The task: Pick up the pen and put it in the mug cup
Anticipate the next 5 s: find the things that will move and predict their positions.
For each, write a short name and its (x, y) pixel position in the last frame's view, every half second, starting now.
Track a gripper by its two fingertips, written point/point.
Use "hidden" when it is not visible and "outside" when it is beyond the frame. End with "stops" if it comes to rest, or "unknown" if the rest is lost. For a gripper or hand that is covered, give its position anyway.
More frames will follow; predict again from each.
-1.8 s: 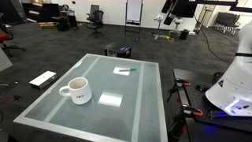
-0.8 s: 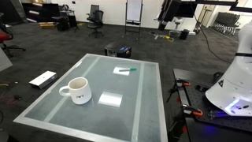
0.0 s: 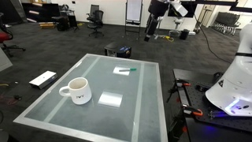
gripper: (146, 33)/(146, 40) (144, 38)/(145, 45) (145, 45)/(146, 52) (144, 46)/(145, 53) (140, 51)/(142, 59) (135, 55)/(137, 62) (131, 59)/(134, 65) (129, 61)/(132, 68) (129, 64)/(132, 70) (129, 66)/(131, 71) (129, 68)/(129, 69)

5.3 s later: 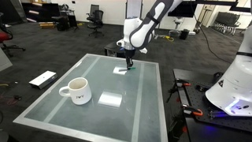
grey pen with green cap: (127, 69) (123, 61) (119, 52) (113, 56) (111, 56) (97, 59) (81, 60) (76, 64) (78, 68) (74, 73) (73, 74)
gripper: (128, 68)/(129, 69) (125, 59)/(125, 60) (121, 51)/(121, 52) (115, 56)/(115, 57) (114, 56)/(114, 58) (99, 59)/(99, 61) (84, 61)/(85, 62) (79, 67)/(81, 68) (81, 71)/(83, 71) (77, 76)/(79, 77) (76, 76)/(78, 77)

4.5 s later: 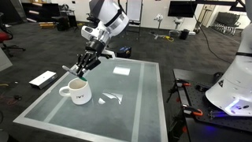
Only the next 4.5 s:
grey pen with green cap: (74, 73) (73, 74) (71, 73) (70, 75) (74, 84) (78, 90) stops
gripper: (77, 76)/(79, 77) (76, 76)/(78, 77) (73, 75)/(75, 76) (72, 76)/(74, 77) (72, 78)/(77, 81) (70, 74)/(81, 80) (65, 68)/(77, 74) (61, 60)/(76, 67) (62, 56)/(81, 65) (66, 57)/(85, 67)

